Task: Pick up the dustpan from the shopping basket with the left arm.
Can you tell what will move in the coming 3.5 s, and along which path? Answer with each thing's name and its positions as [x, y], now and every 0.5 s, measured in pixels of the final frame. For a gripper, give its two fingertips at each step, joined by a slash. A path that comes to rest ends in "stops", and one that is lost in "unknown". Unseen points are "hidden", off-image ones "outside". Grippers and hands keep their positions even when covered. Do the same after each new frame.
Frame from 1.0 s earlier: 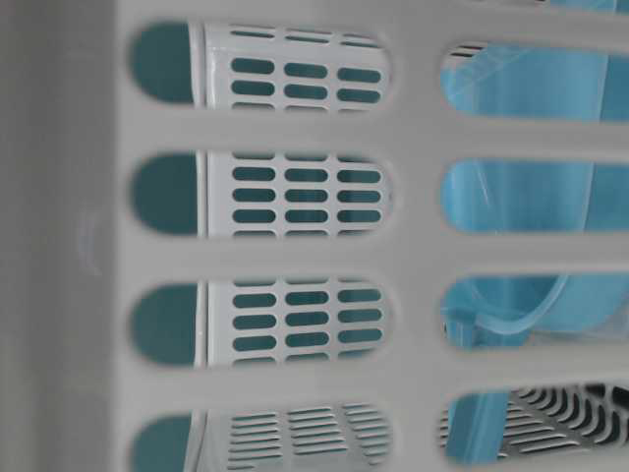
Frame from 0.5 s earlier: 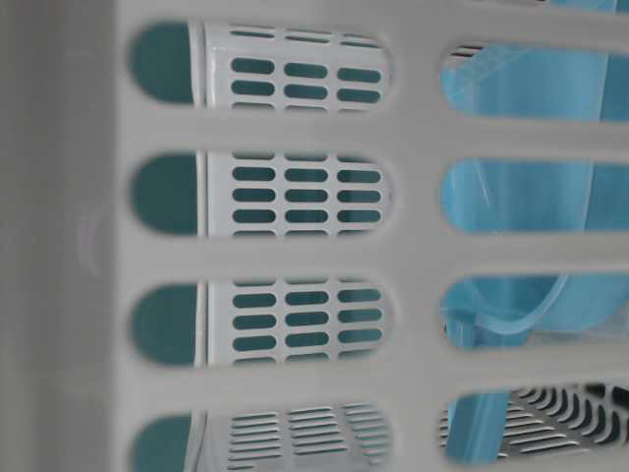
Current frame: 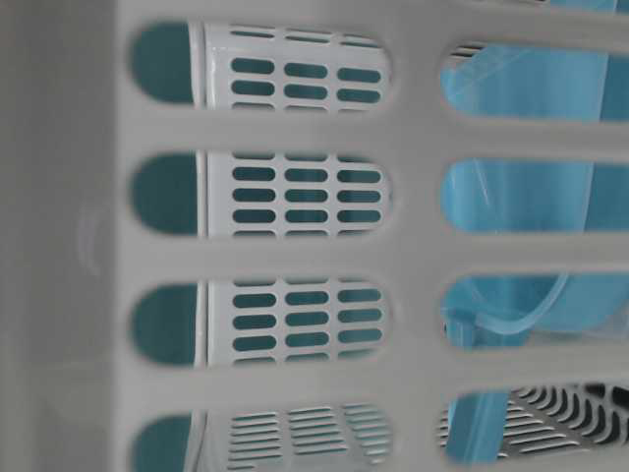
blue plastic dustpan: [539, 206] [539, 206] [539, 206] [540, 207] [490, 210] [267, 214] hidden hidden
black robot gripper: outside [276, 340]/[275, 356] [419, 334]/[439, 381] [486, 348]/[542, 393] [473, 343]/[480, 364] [274, 322]/[275, 343] outside outside

